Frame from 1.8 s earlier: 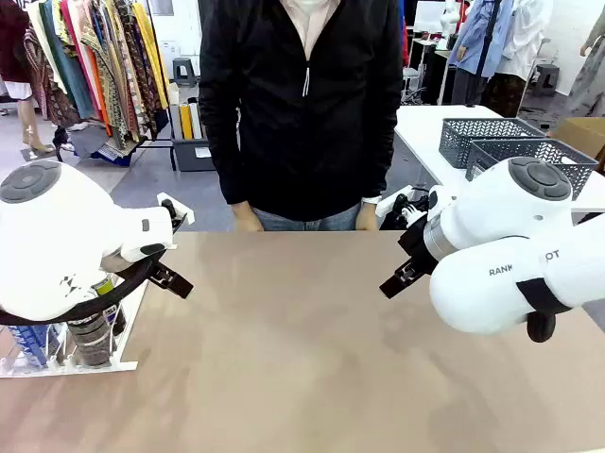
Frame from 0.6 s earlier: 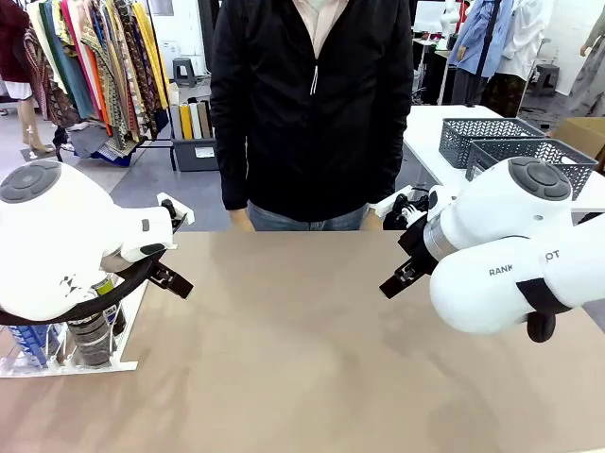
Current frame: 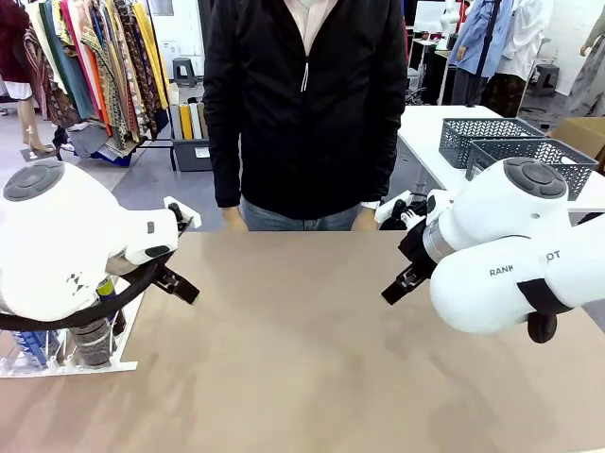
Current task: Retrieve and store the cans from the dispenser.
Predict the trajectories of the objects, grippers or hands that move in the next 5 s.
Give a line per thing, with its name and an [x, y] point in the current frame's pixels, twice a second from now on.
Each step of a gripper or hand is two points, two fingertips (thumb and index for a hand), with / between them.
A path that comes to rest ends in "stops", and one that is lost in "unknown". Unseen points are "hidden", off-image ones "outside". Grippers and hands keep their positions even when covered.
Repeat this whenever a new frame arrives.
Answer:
gray plastic basket: [531, 170] [531, 170] [531, 170] [531, 170] [531, 170] [513, 197] [482, 242] [458, 279] stops
hand on the left: [248, 235]/[241, 246] [247, 236]/[240, 247] [268, 239]/[263, 251] [389, 221]/[383, 229] [484, 184]/[479, 194] [488, 180]/[484, 192] [431, 198]/[429, 213] [386, 213]/[384, 229] [372, 214]/[368, 228] [315, 222]/[308, 229] [292, 232]/[286, 242]
hand on the right: [353, 232]/[359, 243] [347, 232]/[354, 243] [364, 220]/[372, 231] [422, 183]/[435, 189] [456, 152]/[467, 156] [468, 159]/[481, 163] [466, 190]/[482, 195] [466, 216]/[484, 222] [457, 218]/[471, 225] [409, 218]/[417, 227] [410, 227]/[418, 234]
robot's left gripper: [192, 299]/[162, 279] [195, 282]/[162, 284] outside outside outside outside outside [15, 258]/outside [23, 286]/outside [33, 299]/outside [43, 304]/outside
robot's right gripper: [418, 275]/[388, 298] [414, 283]/[383, 284] outside outside outside outside stops

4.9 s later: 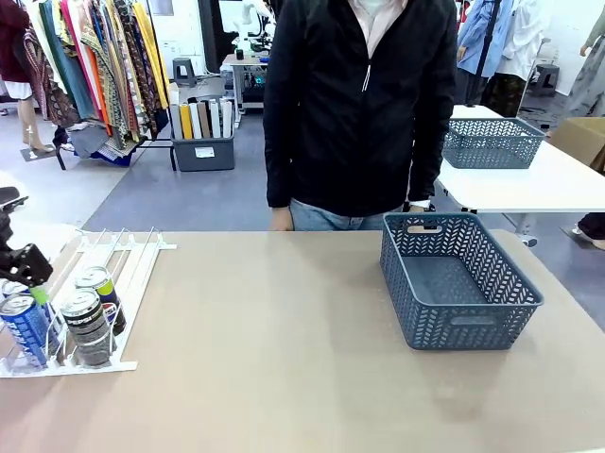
blue Pocari Sweat can: [31, 329] [31, 331] [28, 331] [25, 331] [21, 320] [2, 271] [12, 244] [28, 229] [170, 265] [275, 301] [284, 311]
blue Pocari Sweat can: [34, 308] [33, 309] [32, 310] [31, 311] [29, 315] [21, 334] stops
hand on the left: [291, 231]/[285, 241] [296, 237]/[290, 247] [290, 238]/[284, 248] [277, 236]/[271, 247] [266, 241]/[260, 252] [262, 241]/[256, 251] [267, 241]/[261, 251] [269, 241]/[264, 251] outside [269, 241]/[264, 251] [268, 240]/[262, 250]
hand on the right: [409, 226]/[417, 233] [413, 228]/[421, 235] [411, 229]/[419, 236] [398, 230]/[405, 238] [366, 233]/[373, 244] [377, 233]/[383, 244] [369, 234]/[375, 245] [369, 233]/[375, 245] [373, 233]/[379, 244] stops
robot's left gripper: [41, 301]/outside [47, 317]/outside [46, 321]/outside [40, 324]/[6, 328] [36, 320]/[2, 324] outside outside outside [186, 249]/[161, 245] [292, 302]/[271, 291] [292, 313]/[271, 301]

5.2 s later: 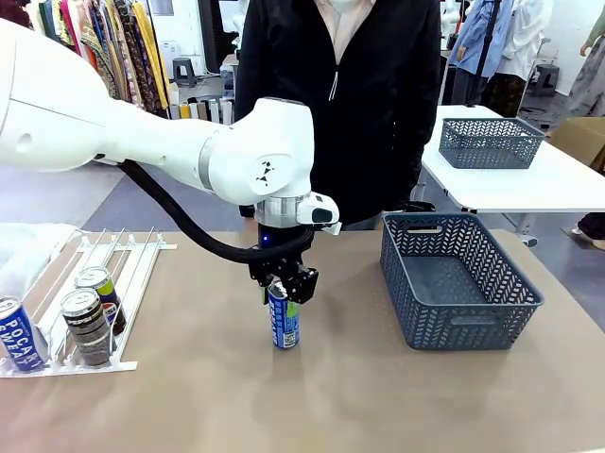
blue Pocari Sweat can: [284, 314] [285, 315] [285, 315] [285, 315] [315, 289] [363, 244] [405, 212] [423, 231] [441, 250] stops
hand on the left: [267, 240]/[261, 250] [261, 238]/[254, 248] [265, 239]/[259, 250] [284, 243]/[280, 255] [321, 227]/[318, 239] [369, 198]/[366, 209] [410, 177]/[408, 188] [423, 192]/[421, 206] [436, 207]/[434, 225] [341, 222]/[335, 232] [296, 229]/[289, 238]
hand on the right: [376, 233]/[382, 244] [376, 233]/[381, 244] [375, 233]/[380, 244] [373, 232]/[379, 244] outside outside outside outside outside [406, 226]/[412, 233] [406, 226]/[413, 233]
robot's left gripper: [291, 315]/[271, 303] [299, 308]/[269, 292] [254, 193]/[223, 196] outside outside outside outside outside outside [11, 270]/outside [30, 307]/outside

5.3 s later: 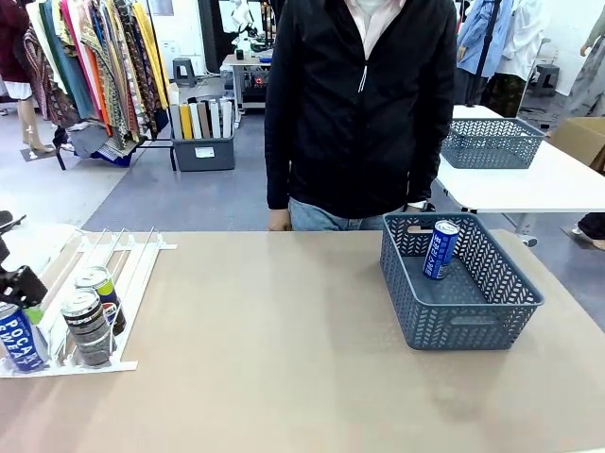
blue Pocari Sweat can: [20, 334] [20, 334] [20, 334] [16, 323] [6, 294] hidden hidden hidden [272, 307] [276, 321] [271, 323]
hand on the left: [289, 231]/[284, 241] [296, 238]/[290, 247] [296, 239]/[290, 249] [285, 237]/[279, 247] [276, 243]/[270, 254] [270, 244]/[264, 254] [270, 245]/[264, 255] outside outside outside outside
hand on the right: [406, 226]/[414, 232] [409, 227]/[417, 233] [409, 228]/[416, 234] [400, 230]/[407, 238] [385, 234]/[391, 244] [380, 233]/[386, 244] [378, 232]/[383, 243] [379, 232]/[385, 243] stops
robot's left gripper: [36, 322]/outside [35, 331]/outside [32, 331]/outside [29, 330]/outside [14, 300]/outside outside outside [93, 198]/[56, 197] [282, 301]/[256, 292] [289, 324]/[265, 313] [284, 325]/[261, 313]

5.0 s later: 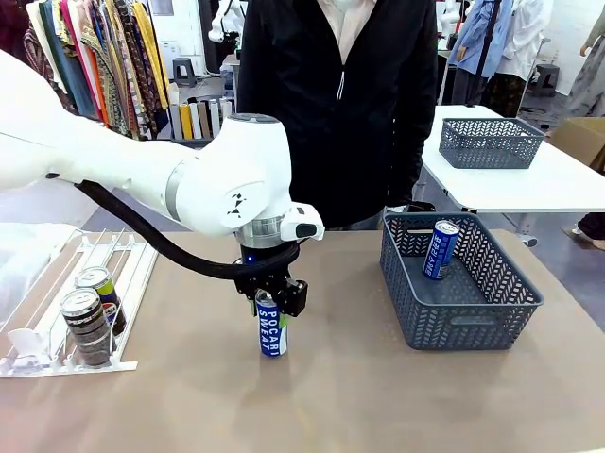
blue Pocari Sweat can: [271, 323] [273, 324] [273, 324] [273, 324] [298, 303] [360, 252] [409, 213] [410, 227] [411, 240] [411, 248] [411, 248]
hand on the left: outside outside outside outside [316, 262]/[308, 273] [375, 215]/[368, 228] [413, 181]/[406, 195] [370, 198]/[363, 210] [327, 216]/[320, 224] [301, 227]/[295, 235] [303, 230]/[297, 238]
hand on the right: [383, 232]/[389, 243] [384, 231]/[389, 243] [385, 228]/[391, 239] [386, 224]/[392, 235] [385, 223]/[391, 234] [381, 225]/[387, 236] [379, 226]/[385, 238] [386, 226]/[393, 237] [394, 226]/[401, 236] [401, 226]/[407, 235] [405, 227]/[411, 236]
robot's left gripper: [284, 325]/[261, 313] [291, 313]/[253, 295] [256, 224]/[214, 222] [55, 154]/[40, 191] outside outside outside [55, 242]/[8, 261] [60, 278]/outside [83, 293]/[25, 287] [107, 314]/[55, 312]

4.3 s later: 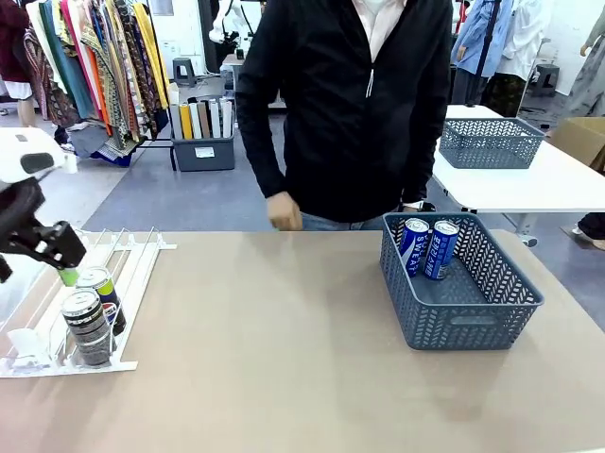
gray plastic basket: [459, 280] [459, 280] [459, 280] [459, 280] [461, 279] [473, 265] [498, 219] [523, 173] [525, 172] stops
blue Pocari Sweat can: [441, 250] [441, 250] [441, 250] [441, 250] [441, 249] [449, 237] [474, 202] [499, 167] [501, 167] stops
blue Pocari Sweat can: [411, 248] [411, 248] [411, 248] [411, 248] [412, 247] [424, 235] [458, 198] [492, 161] [495, 161] [498, 161] [501, 161]
gray Pepsi can: [89, 327] [89, 327] [89, 327] [89, 327] [89, 323] [83, 299] [60, 270] [36, 242] [130, 267] [224, 291] [297, 314]
black and lime Pepsi can: [101, 301] [101, 301] [101, 301] [101, 301] [102, 301] [105, 305] [100, 315] [95, 326] stops
hand on the left: [301, 226]/[294, 233] [302, 229]/[296, 237] [304, 231]/[298, 240] [322, 224]/[316, 238] [385, 209]/[381, 237] [408, 211]/[410, 237] [465, 191]/[465, 208] [523, 171]/[521, 178] outside outside outside
hand on the right: [399, 226]/[406, 235] [403, 226]/[410, 236] [407, 227]/[414, 236] [422, 222]/[431, 230] [468, 207]/[485, 213] [462, 208]/[481, 211] [463, 176]/[479, 178] [465, 143]/[476, 144] [440, 174]/[450, 179] [415, 205]/[423, 213] [397, 231]/[404, 242]
robot's left gripper: [67, 280]/[6, 276] [99, 310]/[44, 306] [111, 321]/[60, 319] [108, 318]/[65, 317] [105, 318]/[70, 318] [99, 289]/[63, 288] [36, 218]/outside [40, 227]/outside [100, 224]/[62, 216] [300, 271]/[273, 257] [311, 314]/[287, 297]

